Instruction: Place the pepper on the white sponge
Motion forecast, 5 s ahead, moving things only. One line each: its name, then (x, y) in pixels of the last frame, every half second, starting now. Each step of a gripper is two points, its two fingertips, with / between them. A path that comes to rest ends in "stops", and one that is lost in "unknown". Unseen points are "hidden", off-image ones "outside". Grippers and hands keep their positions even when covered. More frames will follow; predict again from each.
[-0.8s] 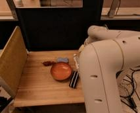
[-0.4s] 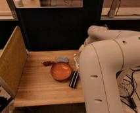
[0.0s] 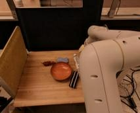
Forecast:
robot's right gripper: (80, 53)/(90, 51) (80, 53)/(90, 51) (79, 53)/(90, 51) (74, 53)/(84, 51) (65, 55)/(73, 51) (55, 61)/(62, 55) (50, 65)/(56, 58) (51, 65)/(57, 58) (46, 65)/(50, 57) (43, 67)/(45, 58) (45, 69)/(47, 61)

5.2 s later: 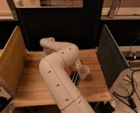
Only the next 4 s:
robot's right gripper: (46, 69)/(48, 62) (47, 65)/(48, 63) (49, 61)/(49, 61) (54, 54)/(54, 54) (61, 54)/(61, 53) (62, 57)/(62, 57) (60, 59)/(61, 58) (56, 62)/(61, 56) (58, 61)/(64, 53)

